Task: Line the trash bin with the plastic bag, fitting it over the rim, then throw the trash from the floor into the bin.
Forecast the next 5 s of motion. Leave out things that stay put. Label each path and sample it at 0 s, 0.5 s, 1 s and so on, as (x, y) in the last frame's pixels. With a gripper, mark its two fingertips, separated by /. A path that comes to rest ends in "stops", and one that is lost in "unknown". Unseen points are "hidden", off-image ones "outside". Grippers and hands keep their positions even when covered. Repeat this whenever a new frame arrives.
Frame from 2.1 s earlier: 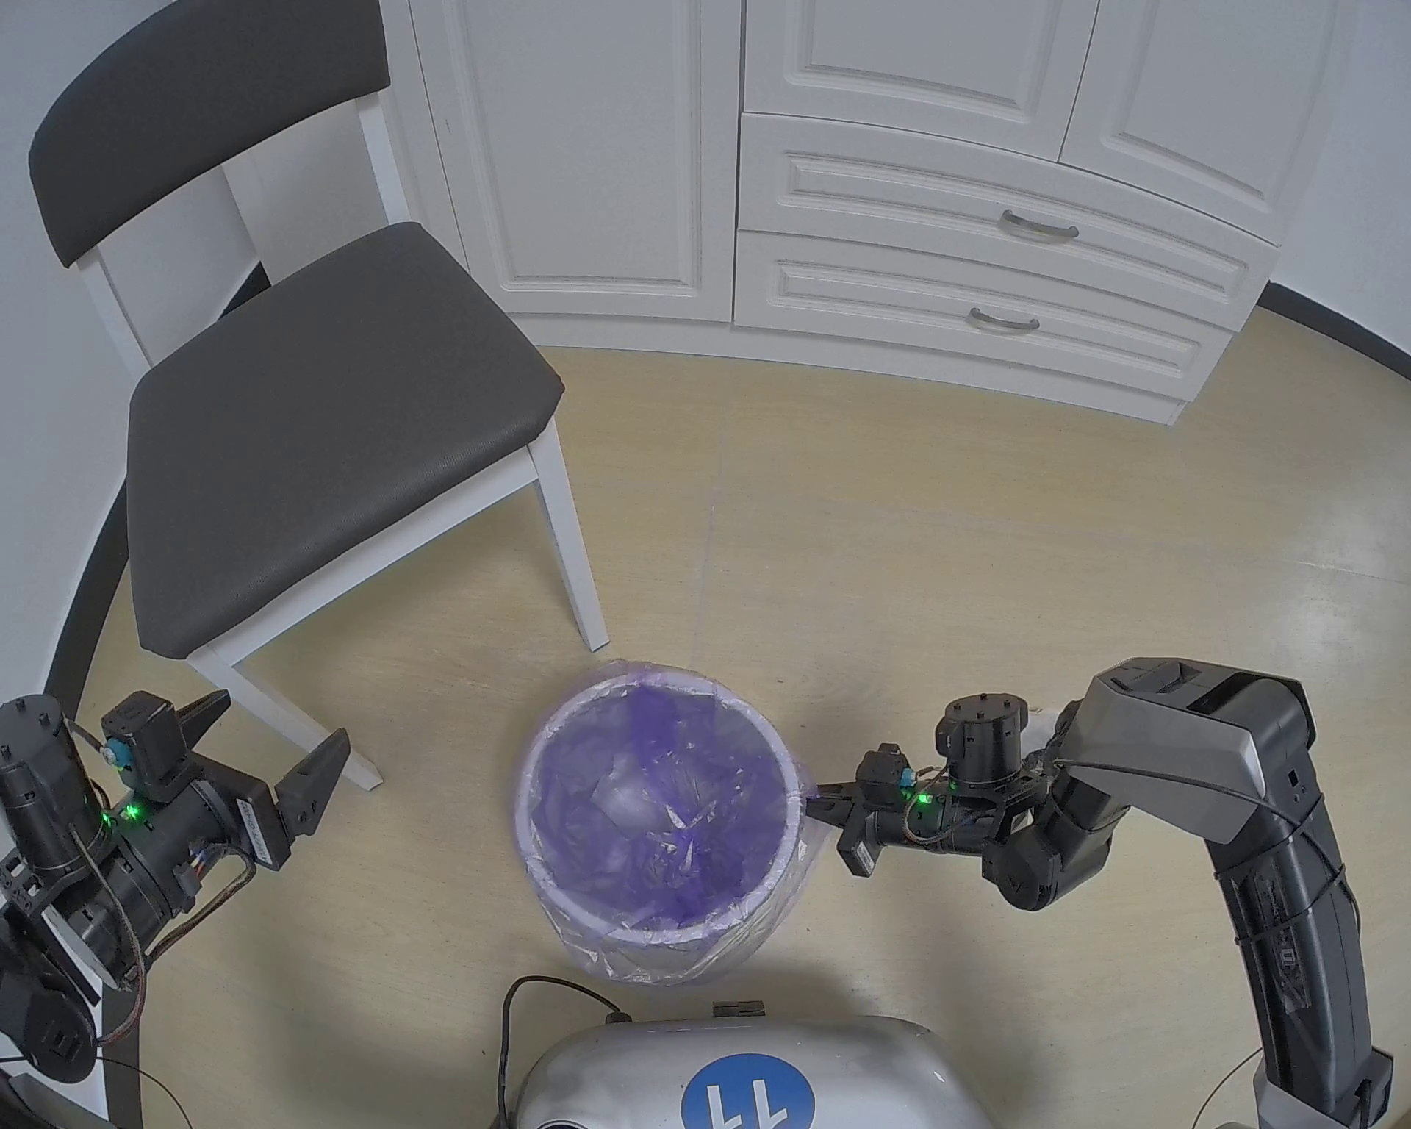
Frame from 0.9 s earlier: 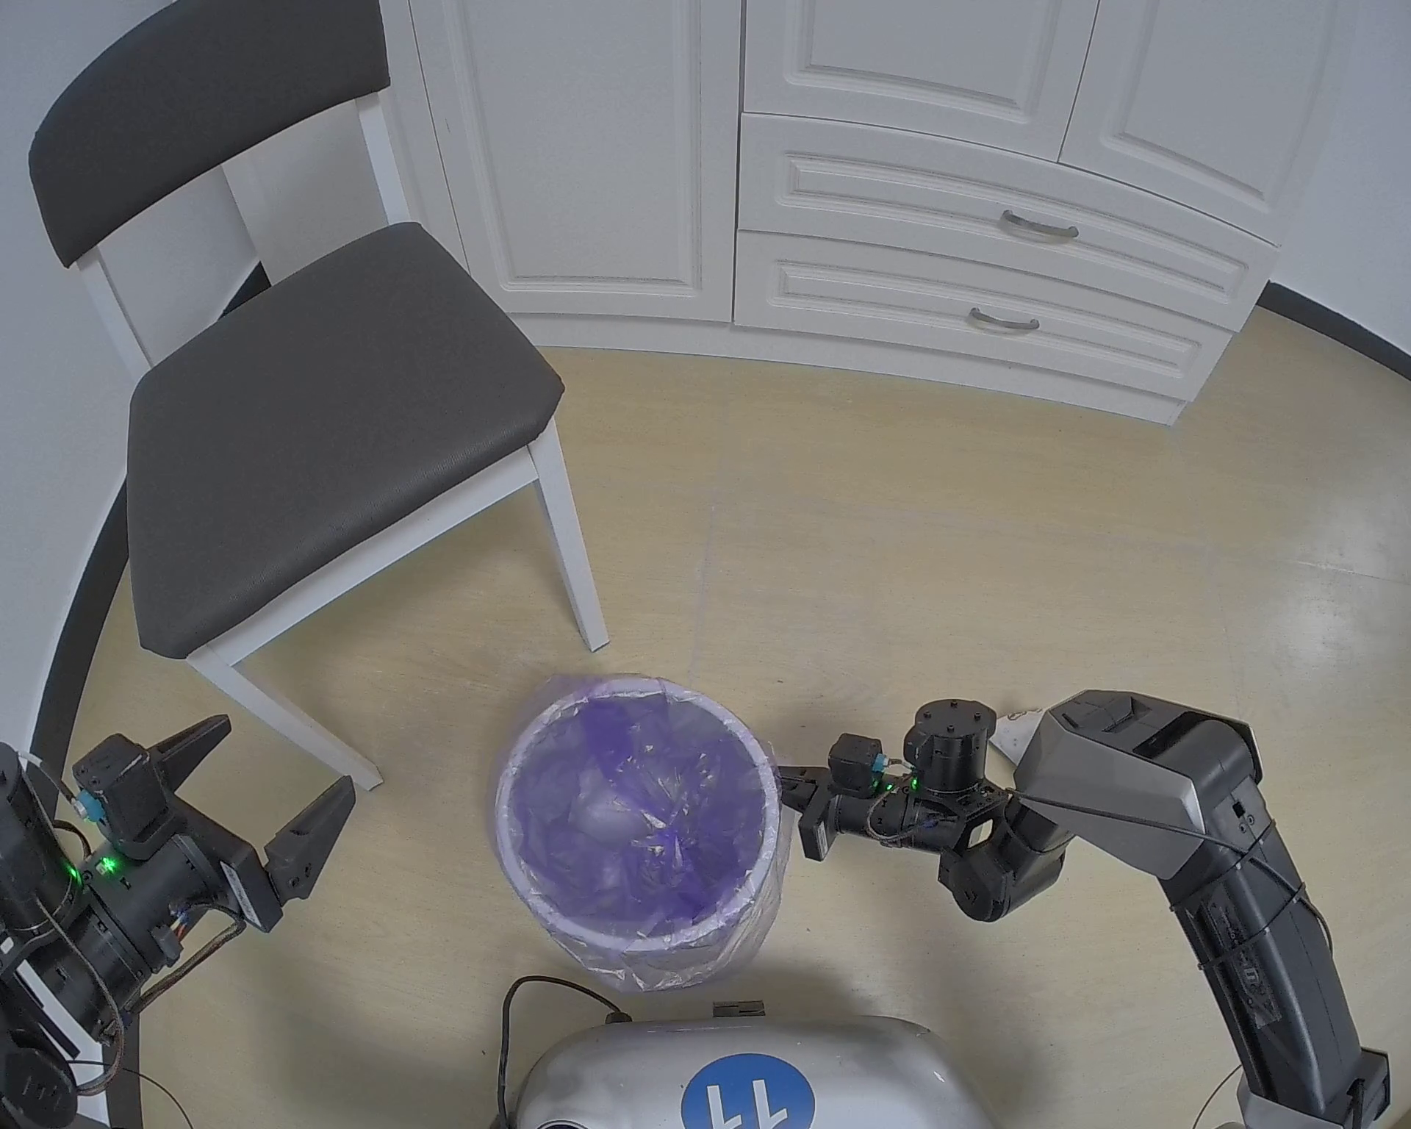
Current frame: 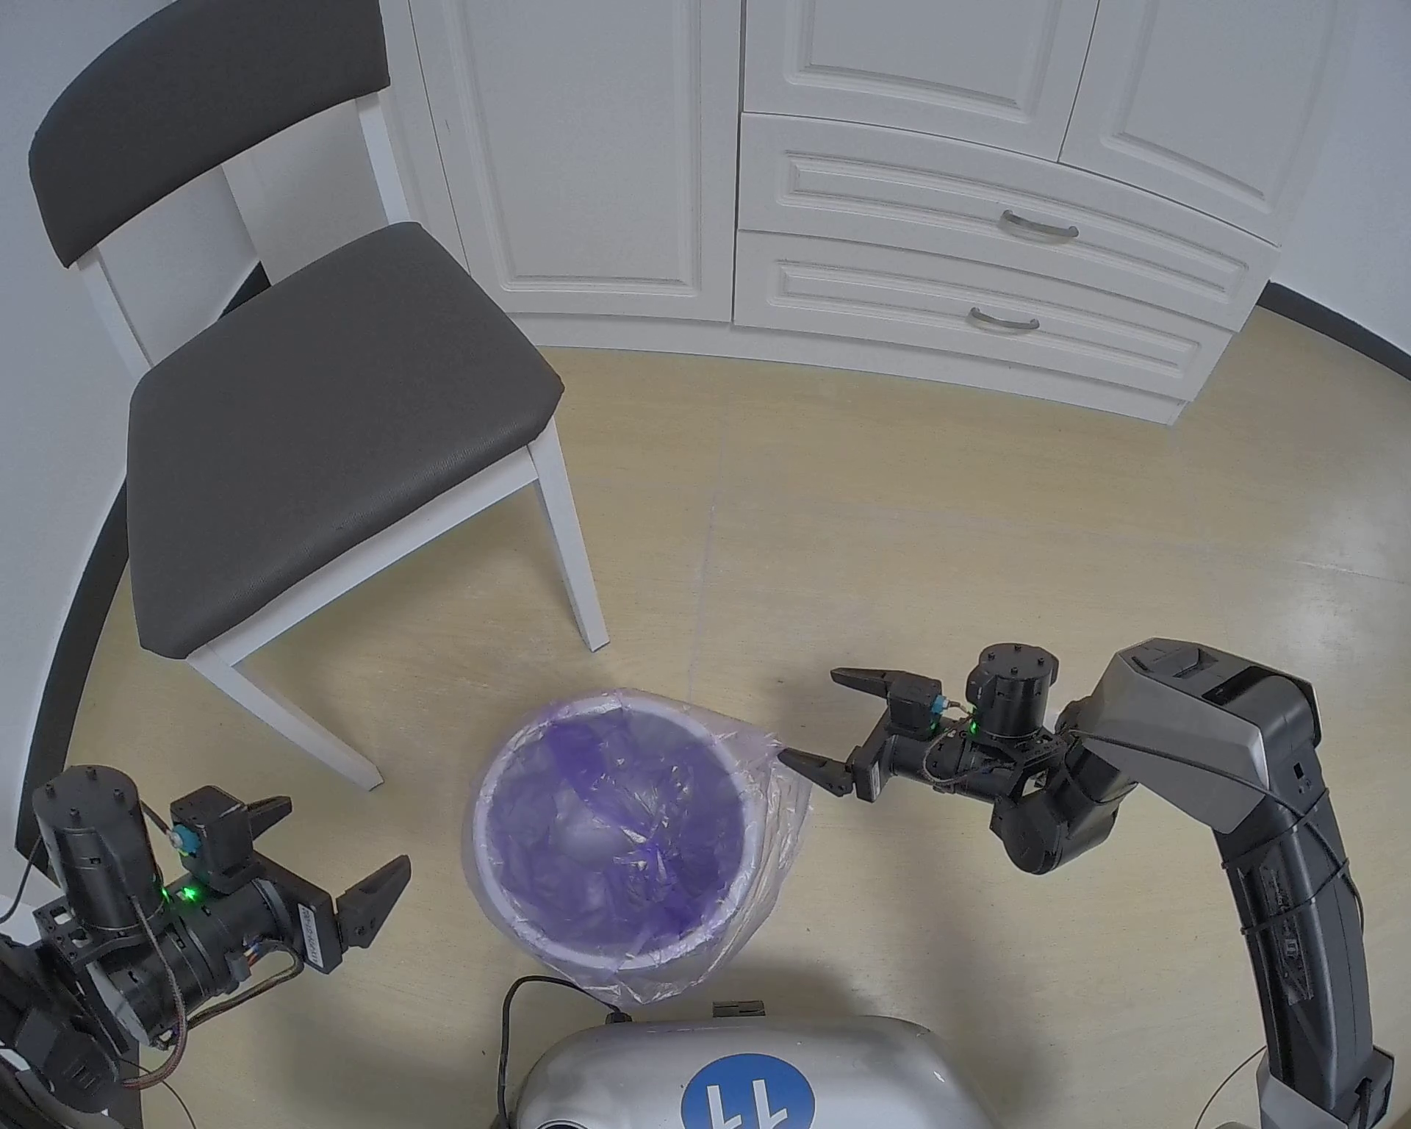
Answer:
purple translucent plastic bag: (631, 840) (628, 840) (614, 843) (593, 837) stops
robot's left gripper: (288, 807)/(401, 861) (319, 838)/(425, 883) (339, 851)/(439, 894) (311, 811)/(408, 851) (289, 775)/(388, 815) (284, 779)/(384, 821) (307, 838)/(397, 889) (358, 865)/(439, 911) (392, 814)/(472, 841) (407, 796)/(487, 822) (405, 751)/(485, 776)
robot's right gripper: (782, 751)/(834, 679) (780, 756)/(832, 682) (726, 797)/(776, 738) (724, 750)/(786, 716) (761, 653)/(832, 643) (798, 608)/(882, 631) (835, 509)/(925, 523) (922, 451)/(1017, 443) (938, 438)/(1033, 430) (938, 455)/(1032, 443) (943, 473)/(1036, 455)

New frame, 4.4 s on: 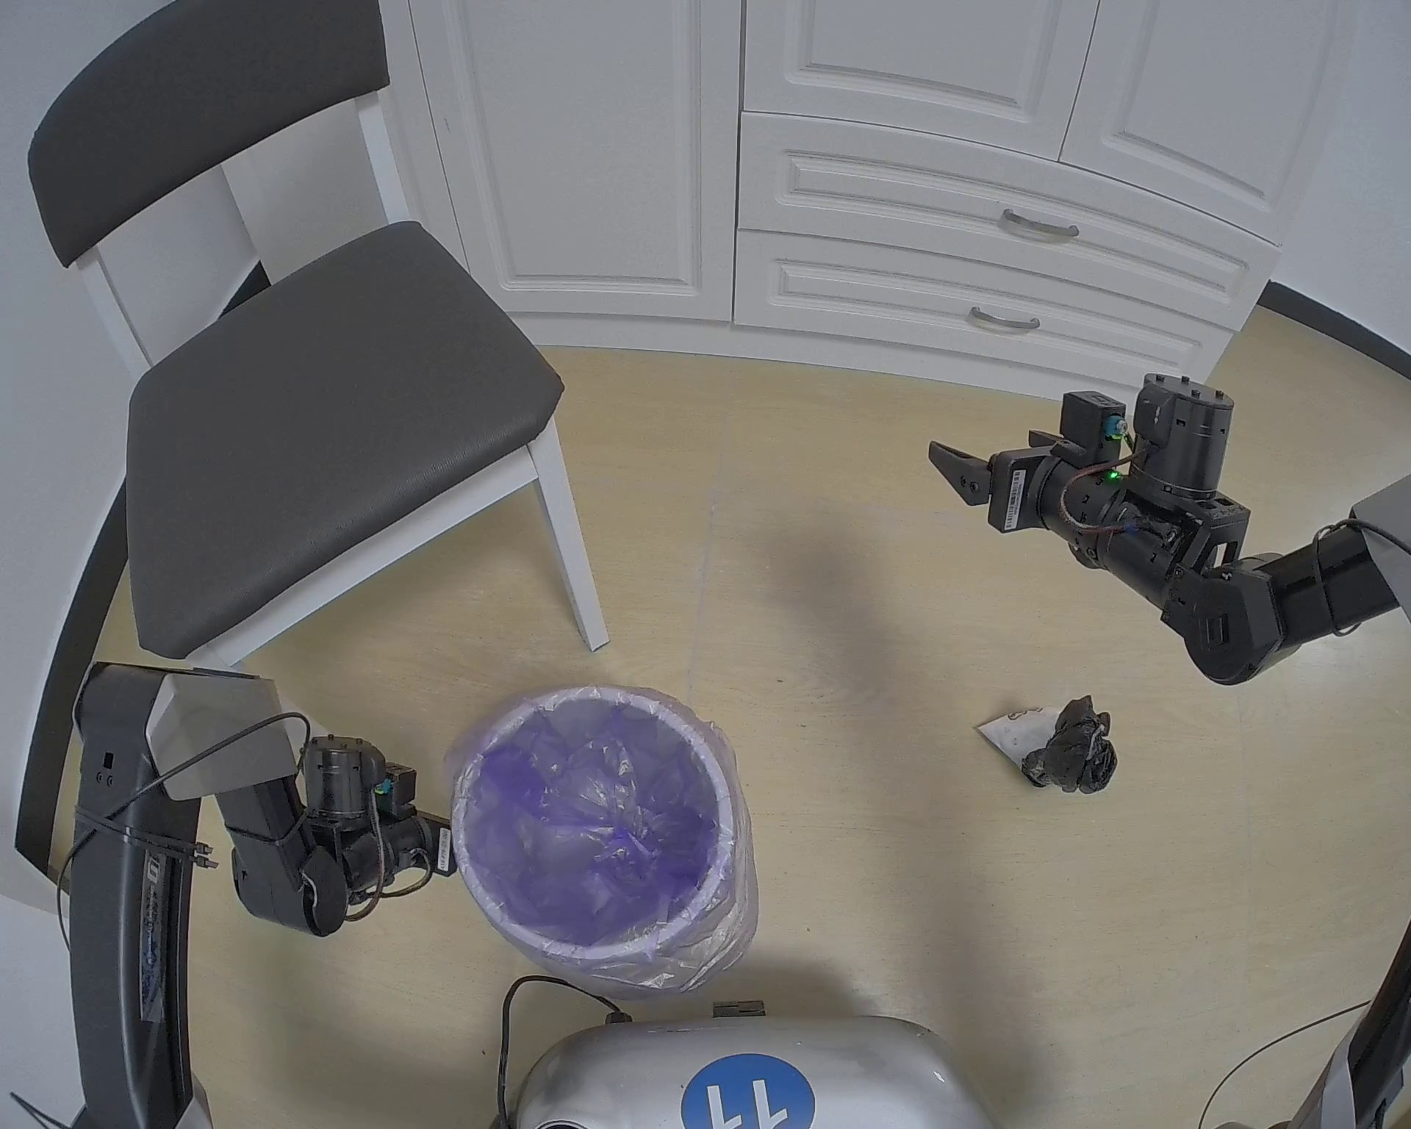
robot's left gripper: (404, 804)/(485, 828) (405, 758)/(485, 784) (396, 774)/(476, 806) (340, 764)/(424, 798) (343, 719)/(430, 741) (410, 735)/(494, 756) (400, 719)/(483, 728) (367, 776)/(451, 803) (404, 829)/(476, 890) (434, 831)/(506, 887) (408, 786)/(482, 828)
robot's right gripper: (937, 452)/(1031, 441) (942, 469)/(1035, 452) (943, 480)/(1036, 461) (952, 468)/(1045, 450) (955, 464)/(1048, 446) (957, 464)/(1050, 447) (963, 468)/(1054, 451) (968, 476)/(1059, 457) (971, 488)/(1063, 464) stops

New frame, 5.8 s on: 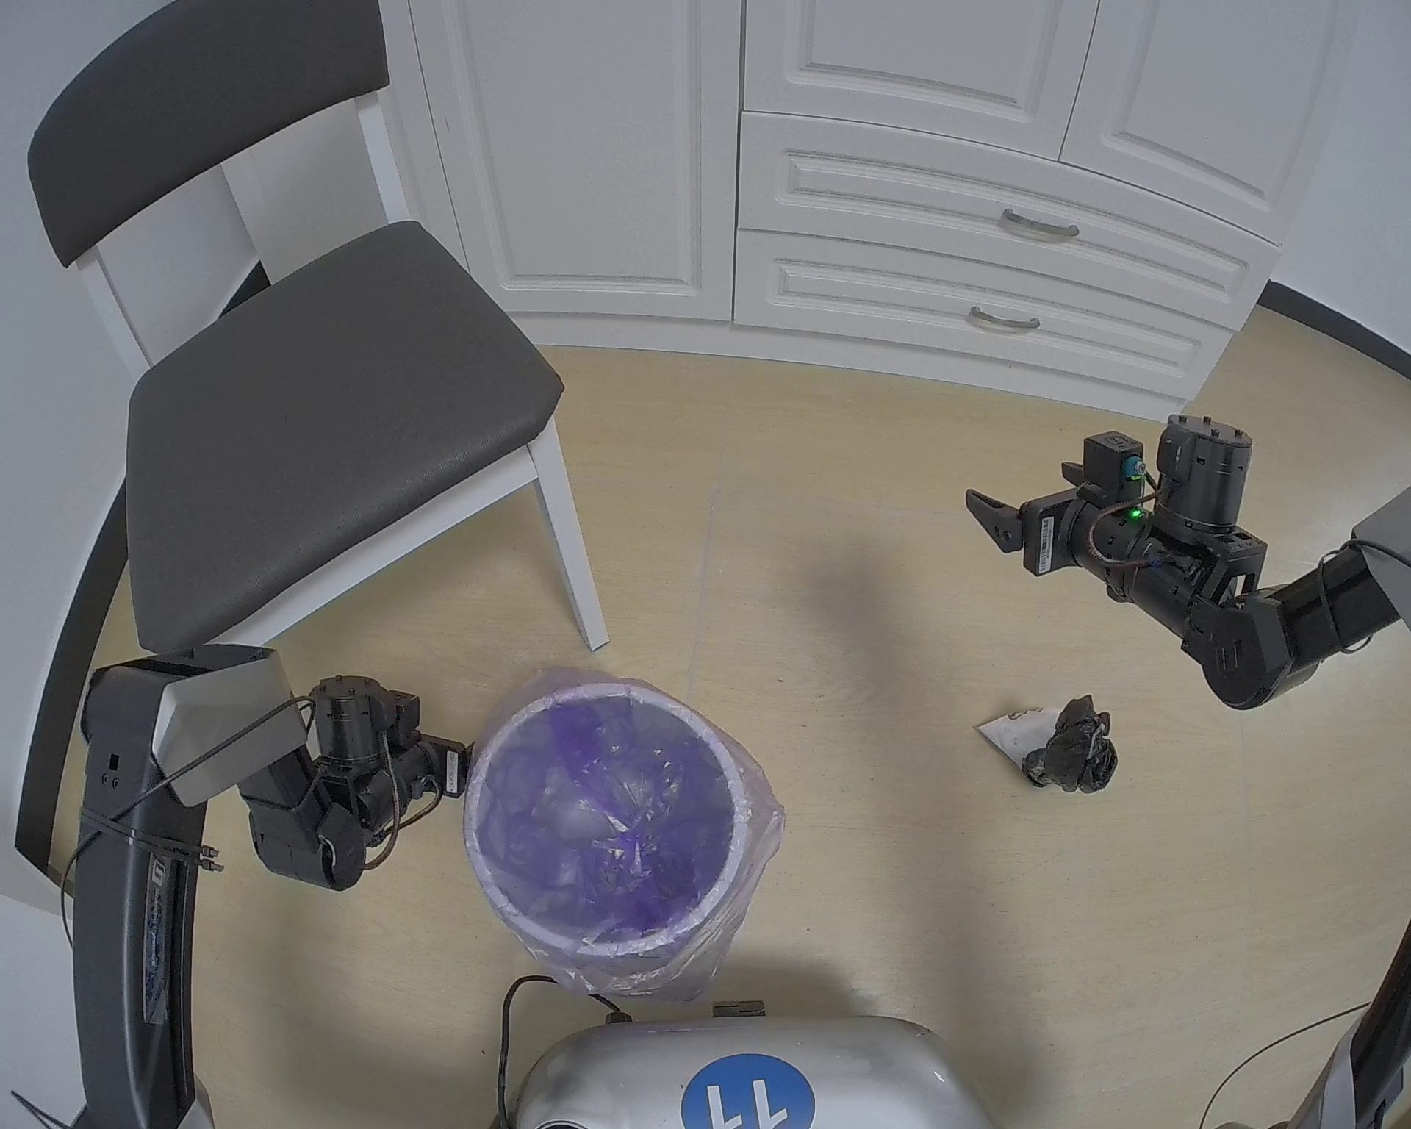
crumpled black plastic: (1074, 750) (1074, 750) (1074, 750) (1074, 750) (1074, 750) (1074, 750) (1074, 750) (1067, 752) (1077, 717) (1100, 655) (1067, 617)
white plastic wrapper: (1023, 739) (1023, 739) (1023, 739) (1023, 739) (1023, 739) (1023, 739) (1023, 739) (1020, 733) (1026, 688) (1038, 617) (966, 591)
robot's left gripper: (403, 720)/(485, 739) (424, 741)/(507, 756) (417, 768)/(502, 780) (408, 781)/(496, 795) (354, 816)/(442, 843) (320, 798)/(409, 826) (298, 759)/(389, 788) (275, 714)/(370, 746) (260, 694)/(356, 726) (232, 664)/(330, 700) (219, 630)/(323, 677)
robot's right gripper: (974, 498)/(1064, 472) (973, 499)/(1064, 473) (976, 502)/(1066, 476) (1001, 511)/(1091, 488) (1067, 565)/(1155, 571) (1059, 637)/(1142, 640) (1059, 726)/(1134, 728) (1034, 739)/(1100, 762) (1066, 759)/(1072, 760) (1103, 660)/(1109, 661) (1070, 644)/(1078, 641)

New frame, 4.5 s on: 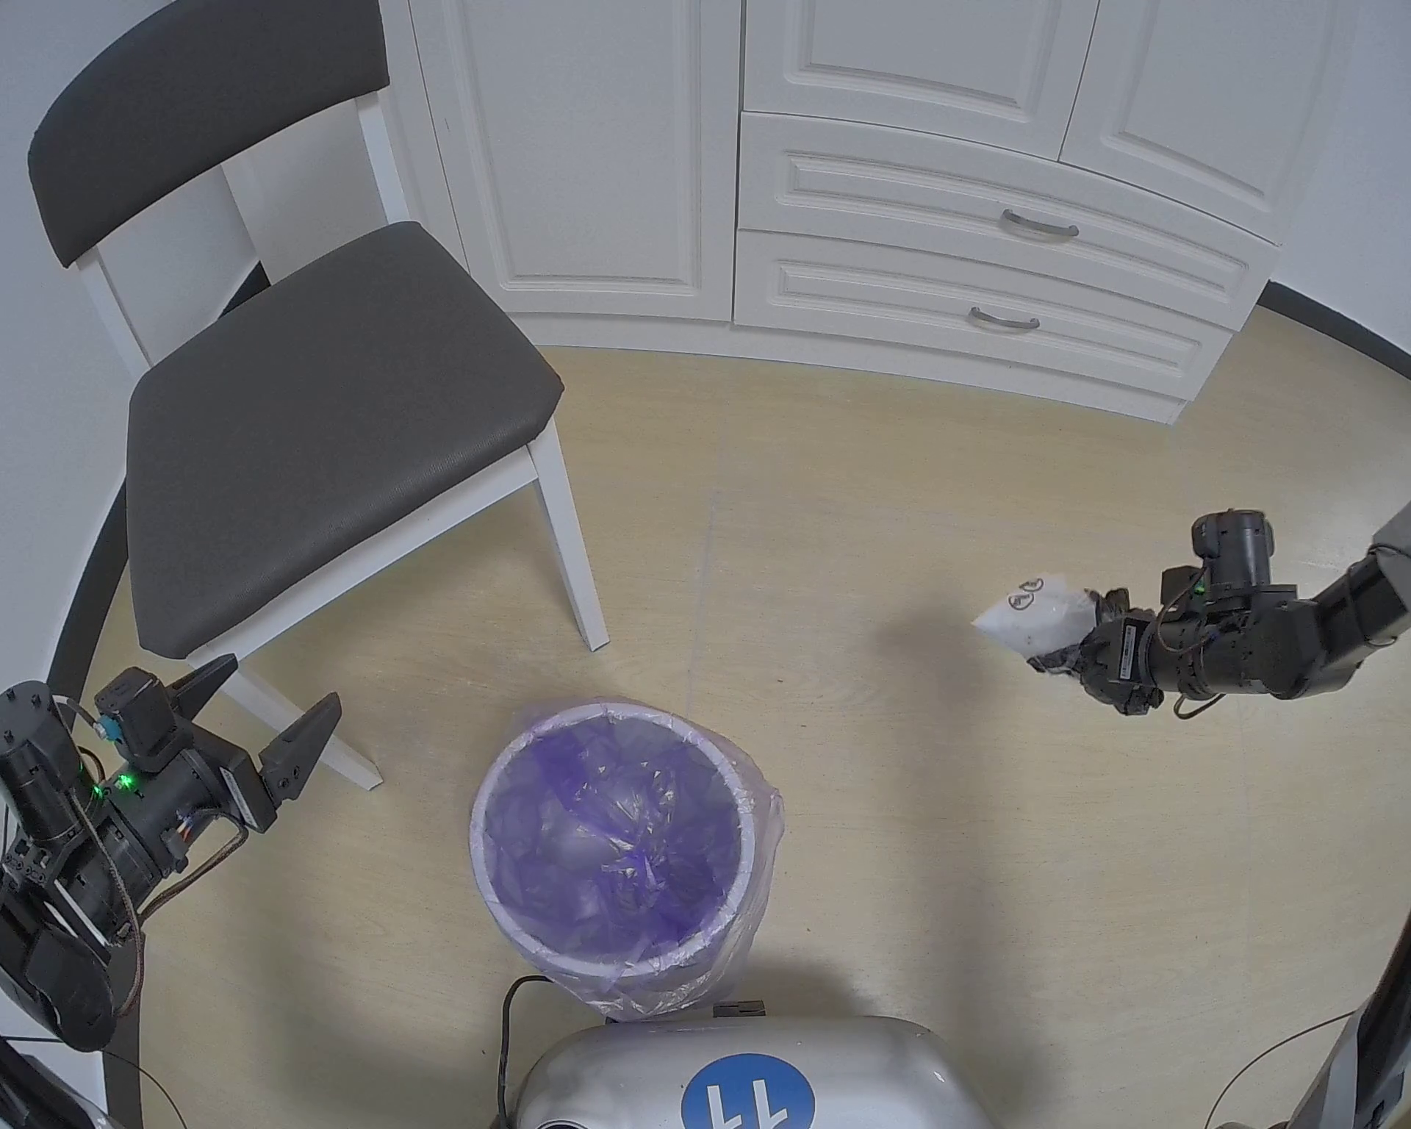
crumpled black plastic: (1100, 655) (1067, 617) (997, 584) (798, 739) (668, 761) (646, 782) (624, 803) stops
white plastic wrapper: (1038, 617) (966, 591) (915, 639) (758, 818) (639, 834) (623, 850) (606, 867) (602, 876) (606, 878) stops
robot's left gripper: (232, 664)/(330, 700) (219, 630)/(323, 677) (217, 614)/(324, 666) (220, 630)/(328, 687) (215, 625)/(323, 682) (217, 624)/(325, 681) (220, 629)/(327, 686) stops
robot's right gripper: (1103, 660)/(1109, 661) (1070, 644)/(1078, 641) (1031, 622)/(1037, 610) (849, 753)/(847, 741) (711, 773)/(708, 762) (622, 768)/(619, 758) (647, 815)/(643, 806) (653, 830)/(649, 822) (647, 832)/(644, 824) (665, 873)/(636, 806) (652, 868)/(613, 770)

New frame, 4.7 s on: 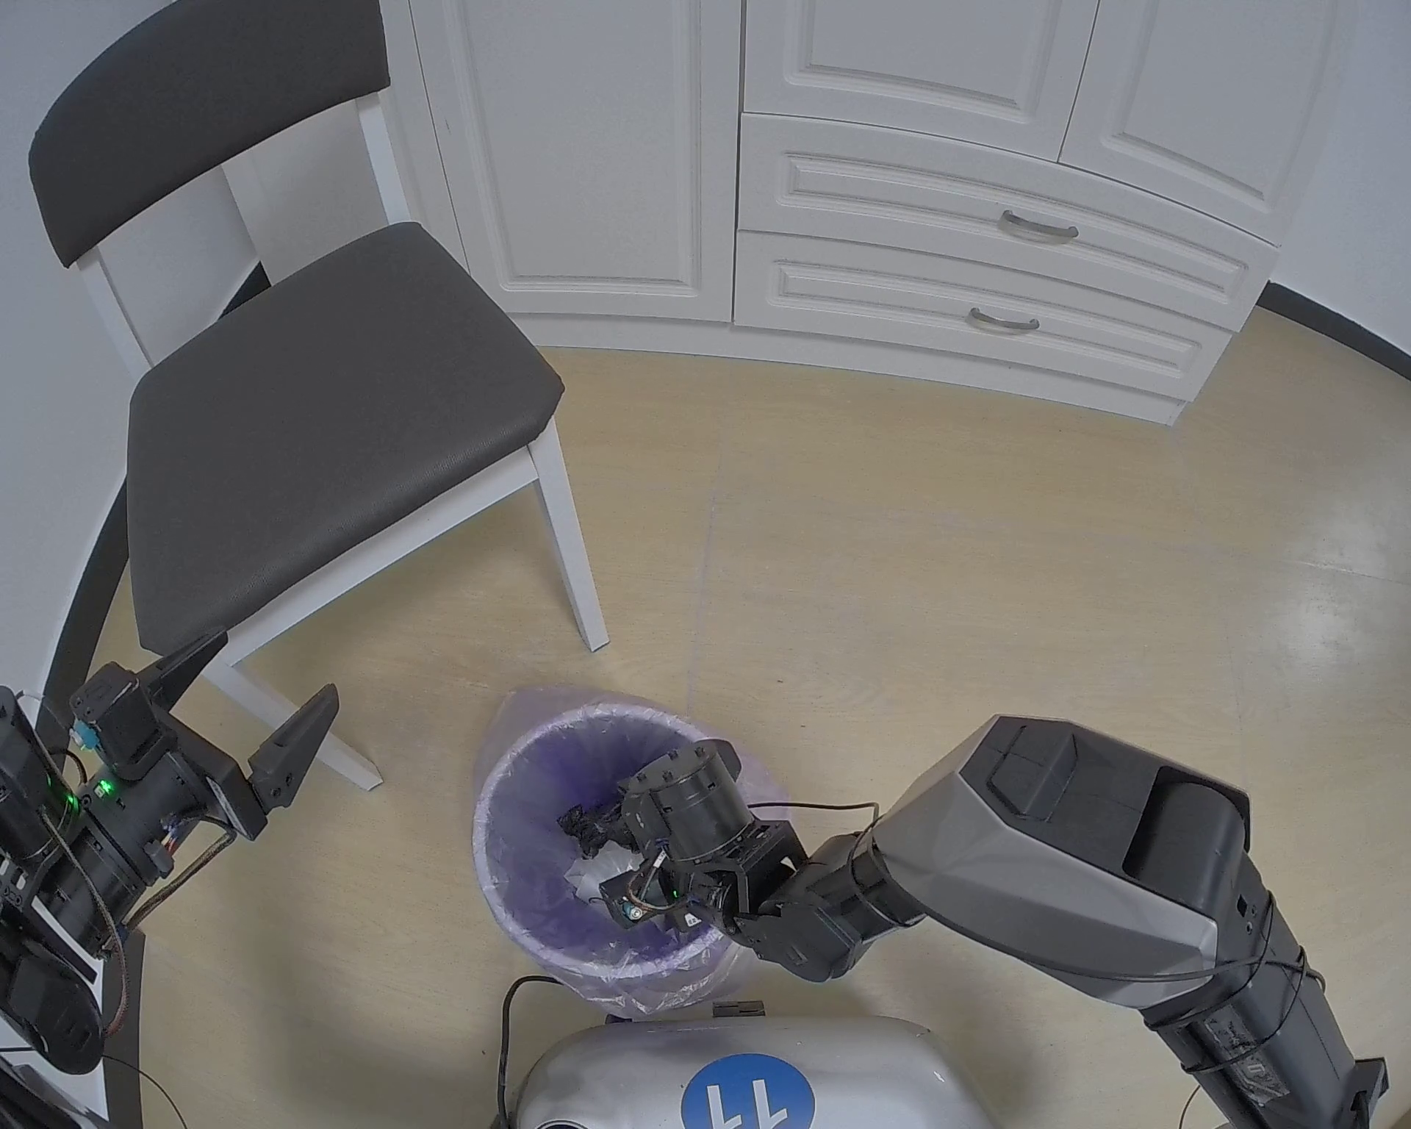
robot's left gripper: (221, 638)/(327, 691) (220, 640)/(326, 692) (224, 650)/(330, 703) (228, 662)/(332, 711) (188, 601)/(287, 629) (106, 630)/(195, 637) (4, 765)/(79, 785) outside/(24, 929) (23, 911)/(113, 970) (41, 928)/(136, 975) (60, 947)/(159, 995)
robot's right gripper: (667, 884)/(627, 790) (642, 846)/(604, 743) (681, 790)/(688, 662) (898, 743)/(1009, 663) (1230, 601)/(1327, 607) outside outside outside outside outside outside

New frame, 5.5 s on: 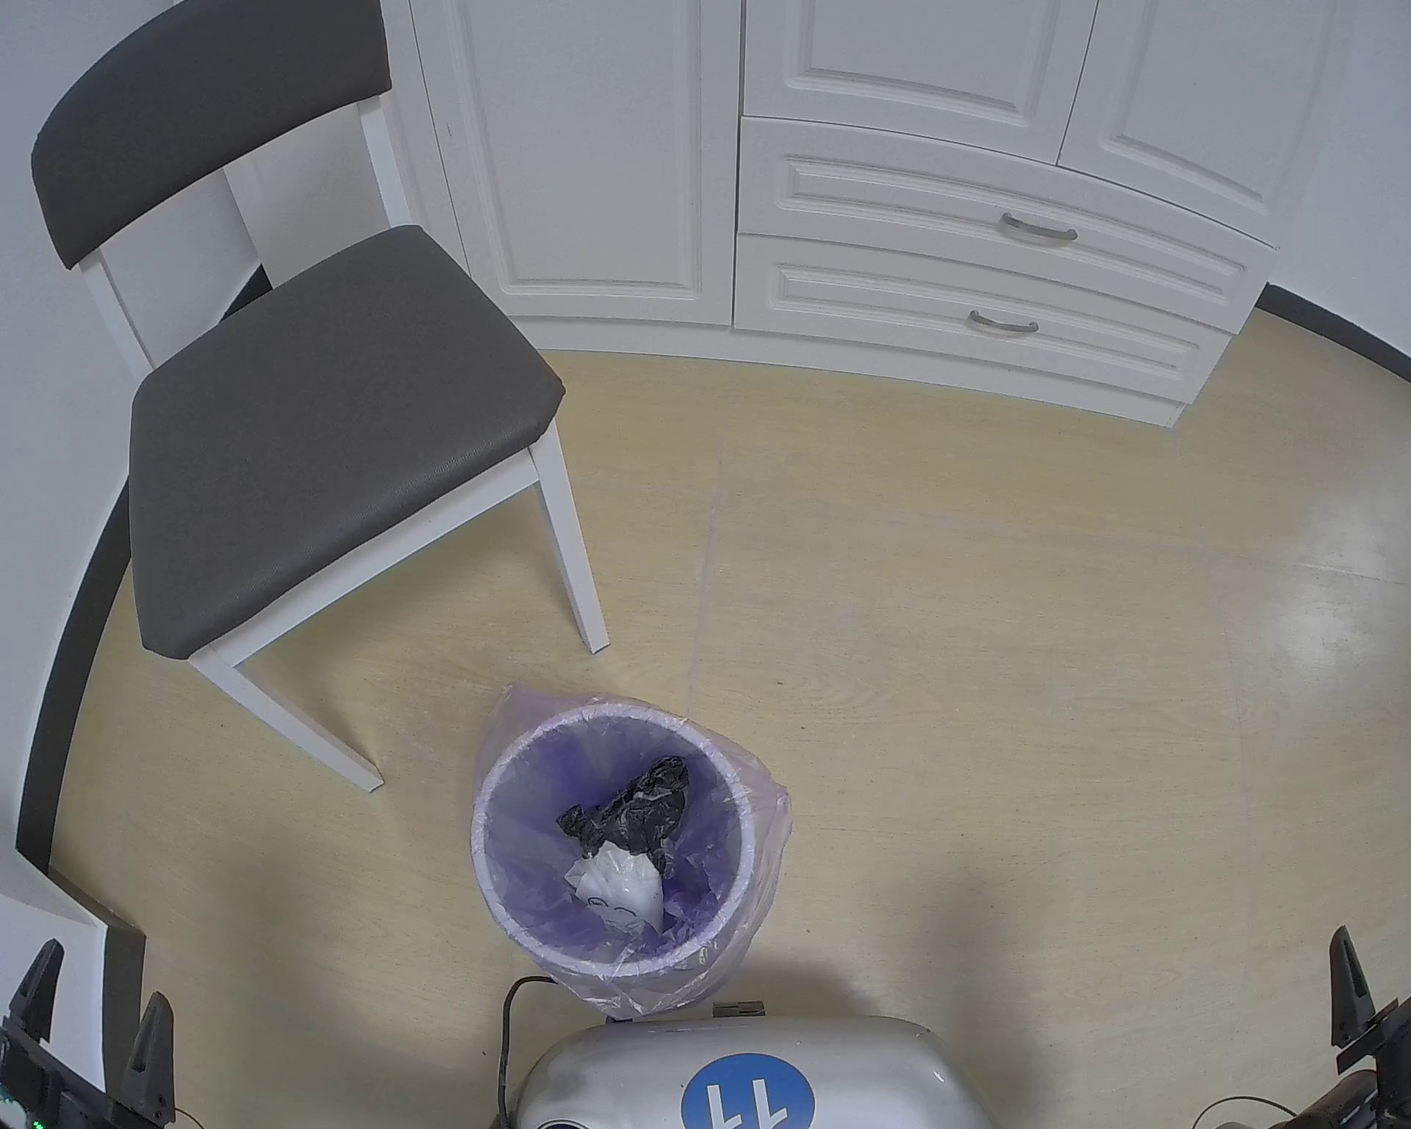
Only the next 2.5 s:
robot's right gripper: (1341, 932)/outside (1320, 954)/(1403, 890) (1335, 938)/(1406, 896) (1313, 961)/(1389, 910) stops

